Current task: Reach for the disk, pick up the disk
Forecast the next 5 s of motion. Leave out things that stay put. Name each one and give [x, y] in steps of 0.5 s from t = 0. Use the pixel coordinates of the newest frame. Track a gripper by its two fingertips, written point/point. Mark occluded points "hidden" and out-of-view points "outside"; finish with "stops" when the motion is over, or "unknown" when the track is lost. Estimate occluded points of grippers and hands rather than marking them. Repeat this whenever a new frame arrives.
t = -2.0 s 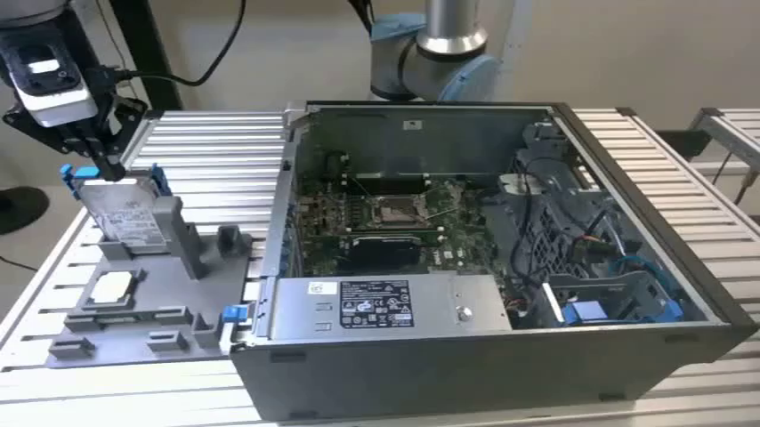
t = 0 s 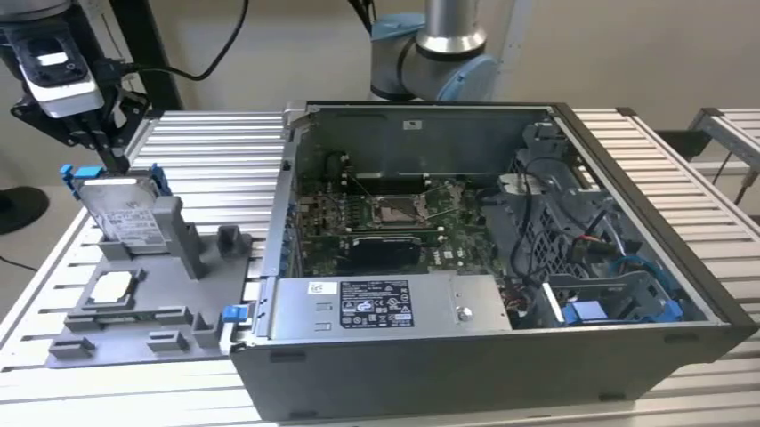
gripper: [125, 171]/[125, 171] [116, 169]/[116, 169] [104, 167]/[104, 167] [97, 163]/[97, 163] [90, 161]/[90, 161] [84, 161]/[84, 161] stops

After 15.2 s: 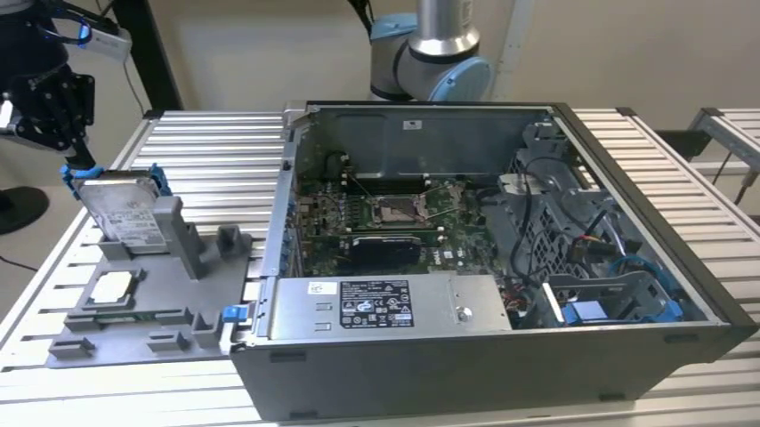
gripper: [84, 168]/[84, 168] [85, 168]/[85, 168] [99, 138]/[59, 183] [99, 138]/[60, 183] [99, 138]/[60, 183] [101, 142]/[63, 187] [103, 147]/[69, 192] [106, 152]/[73, 197] [108, 157]/[77, 203] [111, 163]/[81, 208] [114, 168]/[84, 214]

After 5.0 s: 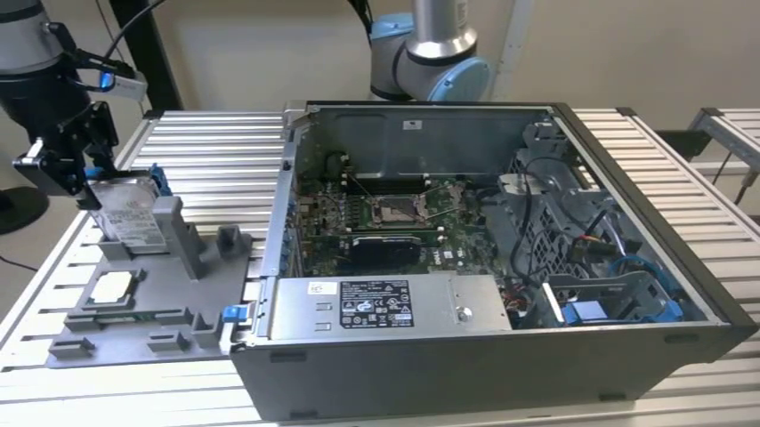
gripper: [114, 168]/[84, 214] [117, 174]/[88, 219] [119, 179]/[91, 224] [121, 184]/[93, 229] [123, 187]/[95, 232] [114, 215]/[114, 215] stops

